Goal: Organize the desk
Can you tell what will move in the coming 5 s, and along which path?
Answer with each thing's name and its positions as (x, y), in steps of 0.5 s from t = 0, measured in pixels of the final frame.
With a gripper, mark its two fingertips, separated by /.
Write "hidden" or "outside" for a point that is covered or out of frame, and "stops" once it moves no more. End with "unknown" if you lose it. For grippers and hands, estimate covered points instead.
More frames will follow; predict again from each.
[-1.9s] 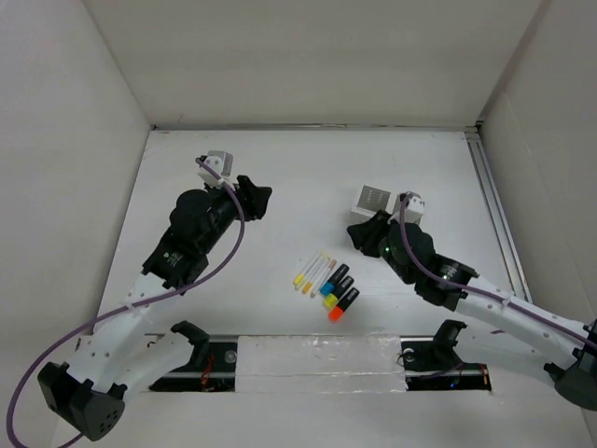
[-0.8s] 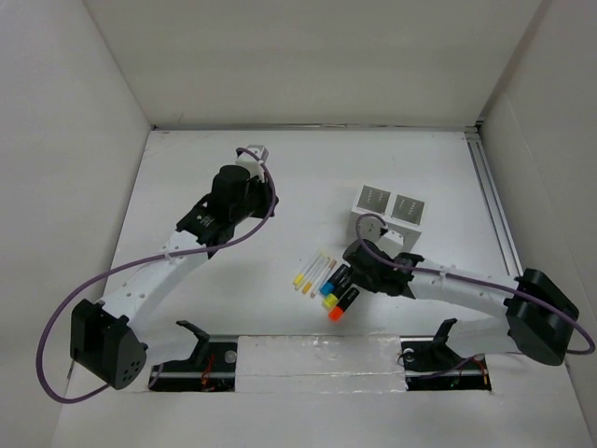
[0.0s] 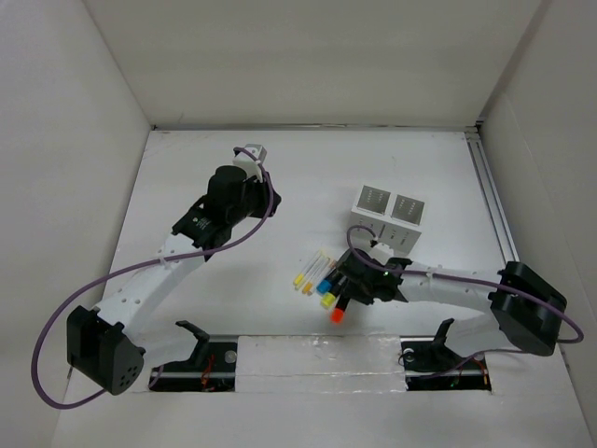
orange-capped black highlighter: (341, 305) (345, 307) (349, 277) (363, 223) hidden hidden hidden hidden (369, 210) stops
robot's right gripper: (343, 292)/(351, 295) (348, 293)/(349, 293) (358, 272)/(359, 273) (377, 187)/(378, 188) (398, 172)/(399, 172) (386, 181)/(387, 182) (373, 188)/(378, 190) (364, 207)/(364, 207) (338, 265)/(350, 270) (337, 276)/(347, 281) (340, 277)/(344, 279)

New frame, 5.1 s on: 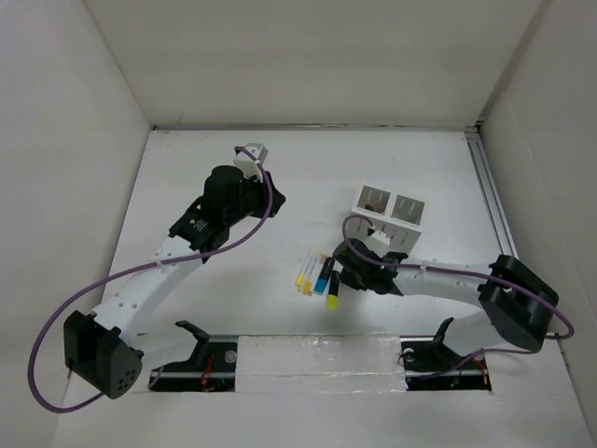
yellow-capped black highlighter: (334, 289) (336, 291) (336, 292) (332, 293) (338, 293) (343, 278) (359, 244) (388, 190) hidden hidden hidden
robot's right gripper: (341, 276)/(341, 276) (340, 278)/(351, 283) (336, 271)/(346, 275) (330, 278)/(338, 280) (340, 278)/(343, 279) (346, 272)/(348, 273) (357, 226)/(359, 227) (403, 169)/(405, 170) (403, 170)/(405, 171) (387, 176)/(389, 177) (376, 182)/(380, 184)

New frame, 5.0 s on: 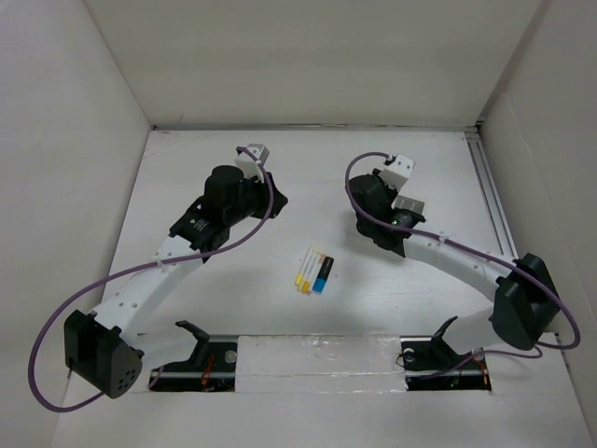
robot's right gripper: (373, 185)/(377, 187) (335, 239)/(339, 239) (316, 264)/(329, 264) (320, 262)/(327, 263) (324, 264)/(336, 266) (327, 264)/(335, 265) (326, 264)/(336, 266) (332, 265)/(338, 266) (345, 241)/(345, 241) (343, 218)/(346, 219) (330, 264)/(342, 265)

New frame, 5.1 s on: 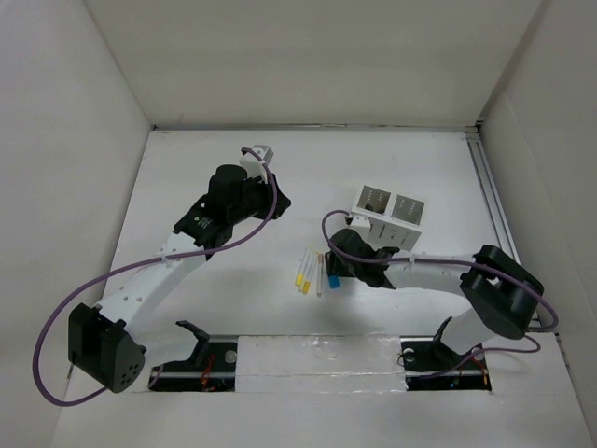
blue-capped black highlighter: (332, 270) (329, 265) (326, 261) (337, 266) (347, 268) (347, 266) (347, 263) (349, 253) (368, 214) (388, 189) hidden
robot's right gripper: (328, 264)/(341, 265) (325, 261)/(332, 262) (324, 256)/(330, 256) (336, 255)/(337, 255) (339, 246)/(343, 247) (346, 257)/(360, 263) (344, 253)/(351, 255) (345, 250)/(351, 252) (374, 193)/(381, 196) (398, 166)/(404, 170) (386, 172)/(393, 175)

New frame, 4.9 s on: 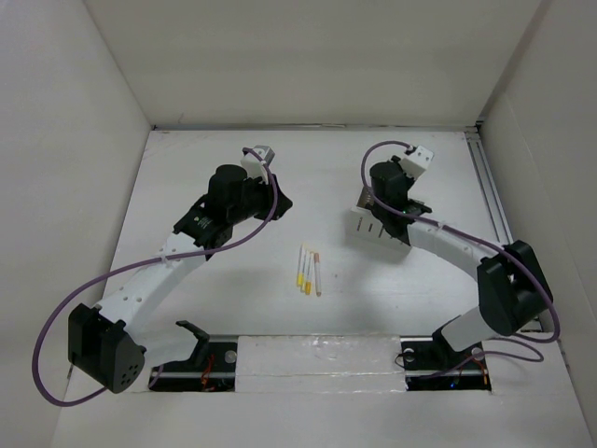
white pen with peach ends: (317, 274) (317, 274) (317, 274) (317, 274) (317, 274) (317, 274) (319, 271) (331, 279) (332, 278) (325, 279) (329, 265)
robot's right gripper: (390, 170)/(397, 174) (379, 179)/(386, 182) (375, 183)/(382, 187) (368, 193)/(368, 193) (319, 253)/(329, 253) (311, 261)/(319, 261) (319, 260)/(319, 260) (328, 272)/(337, 272) (324, 269)/(331, 269) (321, 269)/(322, 269) (328, 251)/(329, 251)

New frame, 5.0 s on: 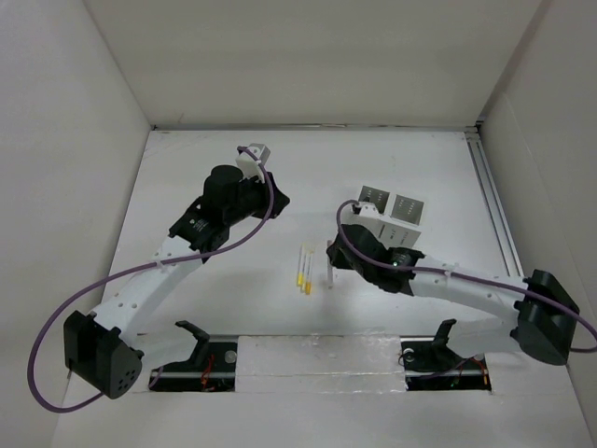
white pen with peach ends: (329, 264) (404, 197) (417, 202) hidden hidden hidden (408, 217) stops
robot's left gripper: (285, 198)/(289, 199) (287, 199)/(291, 200) (288, 200)/(292, 201) (289, 201)/(293, 202) (288, 201)/(294, 203) (288, 201)/(293, 203) (287, 201)/(291, 202) (278, 189)/(282, 191) stops
robot's right gripper: (329, 249)/(331, 249) (419, 179)/(420, 180) (440, 177)/(441, 178) (426, 185)/(427, 186) (407, 190)/(412, 193) (380, 183)/(380, 183) (323, 225)/(323, 225) (290, 246)/(291, 245) (286, 251)/(287, 251) (307, 249)/(311, 249) (313, 249)/(317, 249)

